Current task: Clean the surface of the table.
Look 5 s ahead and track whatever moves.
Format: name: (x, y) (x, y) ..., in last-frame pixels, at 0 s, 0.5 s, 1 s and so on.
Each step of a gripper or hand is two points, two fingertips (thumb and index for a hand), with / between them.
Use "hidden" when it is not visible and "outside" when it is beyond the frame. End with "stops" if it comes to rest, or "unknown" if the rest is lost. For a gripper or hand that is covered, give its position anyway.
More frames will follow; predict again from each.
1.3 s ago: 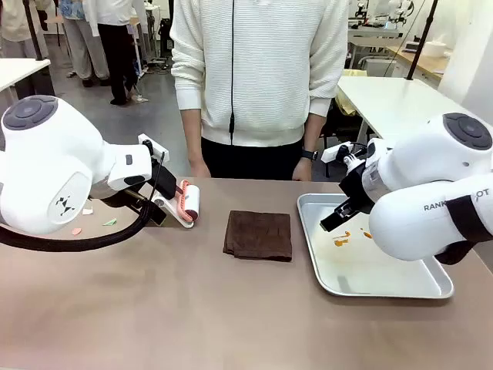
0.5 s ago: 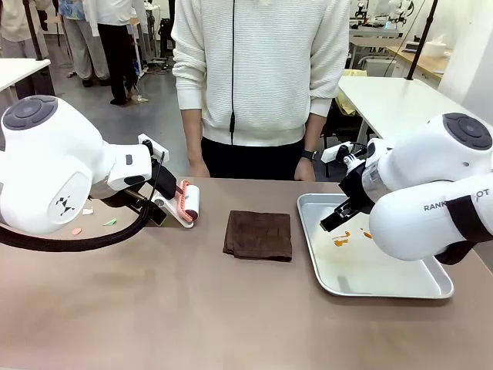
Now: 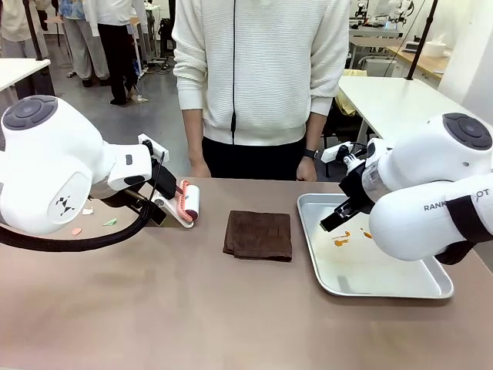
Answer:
robot's left gripper: (161, 223)/(134, 206) (161, 223)/(134, 206) (173, 238)/(146, 226) (116, 210)/(92, 218) outside outside outside outside outside (67, 112)/(51, 137) (124, 149)/(101, 165)
robot's right gripper: (347, 208)/(322, 226) (347, 208)/(322, 226) (355, 238)/(328, 244) (394, 230)/(376, 207) outside outside outside outside outside (384, 156)/(363, 126) (304, 224)/(274, 205)

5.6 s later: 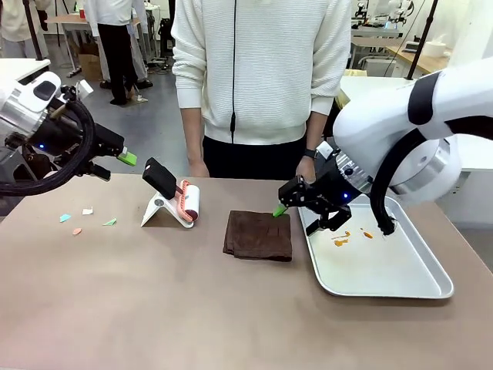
lint roller with black handle: (175, 191) (175, 191) (175, 191) (175, 191) (175, 191) (175, 191) (175, 191) (175, 192) (175, 192) (159, 192) (138, 191)
brown cloth: (259, 236) (259, 236) (259, 236) (259, 236) (259, 236) (259, 236) (258, 236) (257, 236) (257, 236) (271, 233) (289, 229)
hand on the left: (209, 180)/(203, 189) (210, 180)/(203, 190) (213, 180)/(206, 190) (215, 179)/(209, 189) (218, 178)/(211, 187) stops
robot's left gripper: (135, 164)/(112, 177) (135, 164)/(112, 177) (150, 161)/(127, 175) (165, 166)/(143, 181) (168, 170)/(145, 185) (168, 170)/(145, 185) (167, 172)/(147, 185) (166, 175)/(155, 183) (165, 177)/(159, 181) (165, 176)/(159, 179) (159, 157)/(155, 162)
robot's right gripper: (305, 234)/(275, 215) (304, 238)/(274, 220) (293, 232)/(263, 217) (293, 231)/(262, 221) (293, 235)/(262, 225) (293, 236)/(262, 226) (292, 237)/(263, 227) (286, 238)/(266, 232) (275, 236)/(271, 235) (273, 236)/(271, 235) (255, 206)/(253, 204)

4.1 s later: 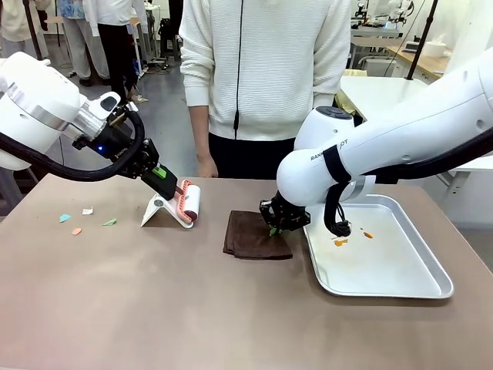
lint roller with black handle: (175, 192) (154, 191) (134, 191) (114, 191) (93, 190) (73, 190) (53, 189) (32, 189) (12, 188) stops
brown cloth: (257, 236) (274, 232) (292, 228) (310, 224) (328, 220) (346, 217) (364, 213) (381, 209) (399, 205) (397, 203) (448, 216)
robot's left gripper: (165, 177)/(160, 181) (164, 174)/(159, 177) (156, 154)/(153, 159) (90, 139)/(91, 148) outside outside outside outside outside outside outside
robot's right gripper: (274, 236)/(272, 235) (270, 234)/(268, 233) (262, 199)/(261, 197) (315, 219)/(315, 216) (331, 226)/(331, 223) (331, 226)/(331, 223) (331, 226)/(331, 223) (336, 227)/(335, 224) (397, 187)/(397, 184) (408, 182)/(408, 179) (464, 199)/(465, 196)

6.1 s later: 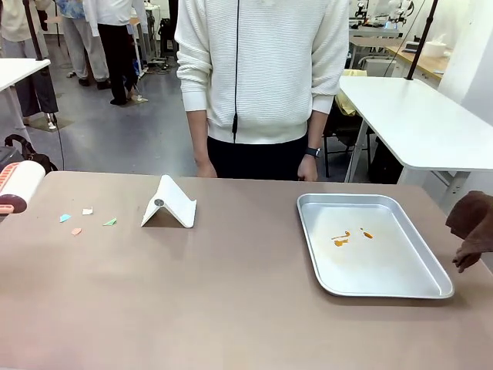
brown cloth: (475, 226) (475, 226) (475, 226) (475, 224) (418, 211) (394, 207) (382, 222) (369, 228) (369, 231) (369, 234) (370, 237)
hand on the left: (216, 178)/(210, 187) (216, 178)/(210, 187) (216, 178)/(210, 187) (214, 178)/(208, 187) (213, 178)/(207, 187) (212, 178)/(206, 187) (209, 179)/(203, 188) (203, 180)/(196, 190) (198, 182)/(192, 191) (193, 183)/(187, 192) (188, 184)/(182, 193)
hand on the right: (299, 179)/(303, 187) (310, 169)/(319, 183) (330, 152)/(347, 180) (330, 152)/(348, 180) (327, 151)/(345, 179) (324, 151)/(340, 178) (316, 154)/(328, 178) (290, 171)/(283, 178) (291, 174)/(288, 181) (292, 177)/(293, 185) (293, 180)/(297, 188)
robot's right gripper: outside outside outside (490, 208)/(491, 205) (423, 197)/(423, 195) (396, 191)/(394, 190) (383, 213)/(381, 212) (359, 226)/(358, 225) (336, 236)/(335, 235) (328, 242)/(327, 241) (361, 234)/(359, 234)

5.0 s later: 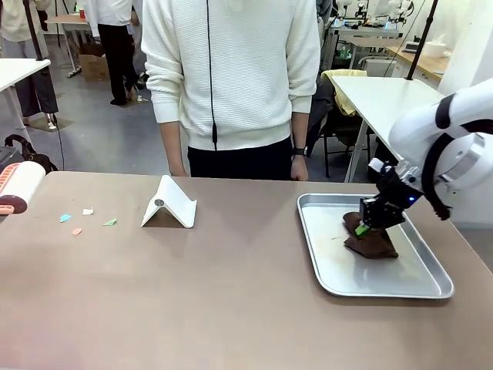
brown cloth: (370, 237) (369, 233) (369, 230) (397, 213) (438, 189) (453, 176) (461, 170) (432, 184) (385, 199) (362, 208) (354, 217)
hand on the left: (188, 184)/(182, 193) (200, 182)/(194, 192) (212, 180)/(206, 190) (218, 179)/(212, 188) stops
hand on the right: (293, 180)/(297, 188) (298, 180)/(302, 188) (302, 180)/(307, 188) stops
robot's right gripper: (361, 234)/(359, 234) (373, 229)/(371, 227) (359, 226)/(357, 225) (401, 205)/(400, 203) (475, 163)/(478, 160) (479, 147)/(483, 145) (475, 148)/(479, 146) (460, 155)/(463, 152) (386, 182)/(386, 180) (361, 193)/(359, 191) (359, 206)/(358, 205)

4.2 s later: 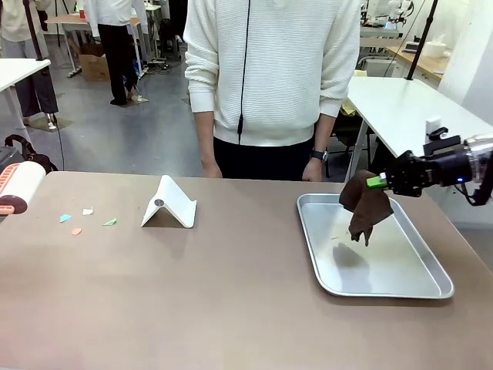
brown cloth: (366, 203) (359, 212) (352, 221) (344, 230) (335, 236) (346, 234) (358, 225) (367, 215) (386, 203) (441, 194) (475, 196)
robot's right gripper: (369, 186)/(369, 184) (361, 199)/(360, 198) (350, 216)/(349, 215) (335, 228)/(333, 227) (319, 235)/(317, 235) (343, 229)/(341, 228) (364, 227)/(362, 226) (372, 203)/(371, 201) (394, 186)/(395, 183) (474, 168)/(476, 164) outside

